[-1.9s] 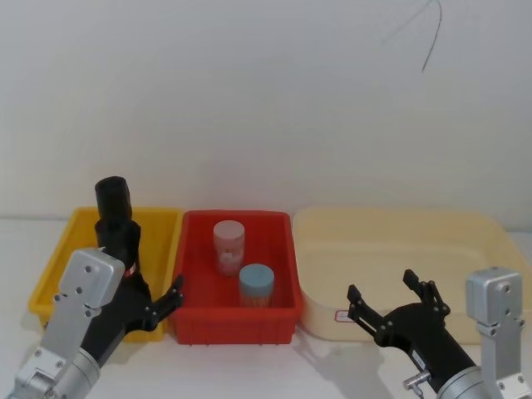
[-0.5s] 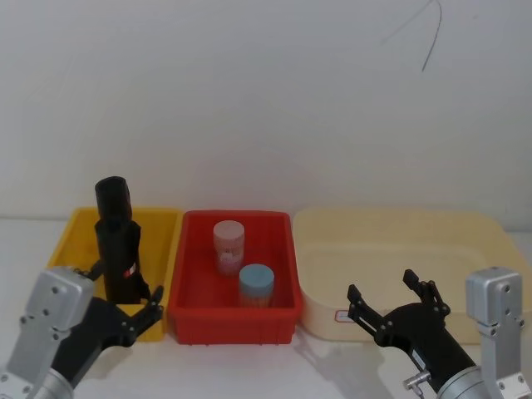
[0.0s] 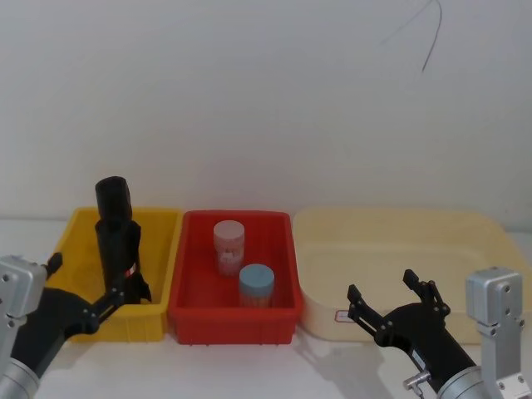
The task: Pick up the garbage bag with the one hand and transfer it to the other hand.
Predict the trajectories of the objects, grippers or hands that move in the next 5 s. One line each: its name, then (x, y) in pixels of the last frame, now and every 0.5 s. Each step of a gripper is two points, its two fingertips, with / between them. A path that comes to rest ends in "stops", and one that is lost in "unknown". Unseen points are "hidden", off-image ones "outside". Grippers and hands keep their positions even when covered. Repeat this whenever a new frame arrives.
black garbage bag roll: (122, 268) (122, 268) (122, 268) (122, 268) (119, 256) (115, 235) (142, 187) (199, 176) (277, 197) (339, 213) (352, 214)
robot's left gripper: (63, 255)/(122, 276) (65, 247)/(121, 268) (84, 240)/(137, 259) (98, 232)/(146, 247) (110, 234)/(135, 241) (106, 201)/(127, 207) (129, 146)/(149, 153) (195, 136)/(214, 146) (278, 158)/(295, 170) (347, 176)/(363, 189) (354, 174)/(370, 186)

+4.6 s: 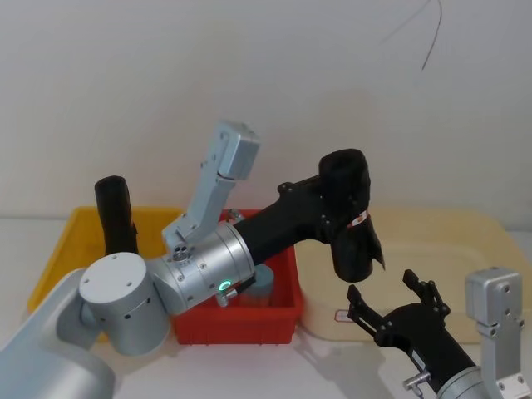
black garbage bag roll: (350, 215) (352, 214) (355, 213) (355, 213) (355, 213) (354, 213) (356, 212) (392, 205) (429, 197) (456, 232) (477, 270)
robot's left gripper: (350, 176)/(367, 188) (354, 174)/(371, 186) (356, 174)/(372, 185) (356, 174)/(373, 186) (356, 174)/(372, 185) (356, 174)/(372, 185) (354, 172)/(376, 187) (346, 166)/(385, 194) stops
robot's right gripper: (349, 293)/(402, 277) (349, 293)/(402, 277) (347, 283)/(400, 263) (335, 272)/(387, 248) (322, 263)/(371, 237) (327, 247)/(357, 231) (322, 245)/(349, 230) (330, 240)/(358, 226) (388, 225)/(415, 214) (439, 225)/(470, 215) (431, 229)/(480, 213)

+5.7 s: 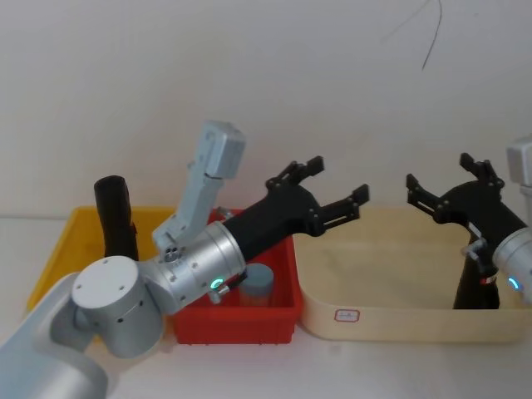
toothpick jar with blue lid: (256, 291) (256, 291) (256, 291) (256, 291) (256, 291) (256, 291) (256, 291) (256, 291) (256, 291) (257, 274) (270, 227)
robot's left gripper: (324, 160)/(368, 190) (249, 154)/(295, 180) (191, 148)/(240, 172) (173, 151)/(223, 172) (167, 152)/(218, 172) stops
robot's right gripper: (407, 181)/(457, 160) (352, 200)/(399, 175) (310, 223)/(353, 195) (281, 245)/(321, 214) (254, 269)/(290, 237) (237, 279)/(271, 249) (233, 283)/(266, 254) (236, 286)/(268, 257) (237, 292)/(267, 264) (241, 274)/(263, 255) (249, 219)/(273, 199)

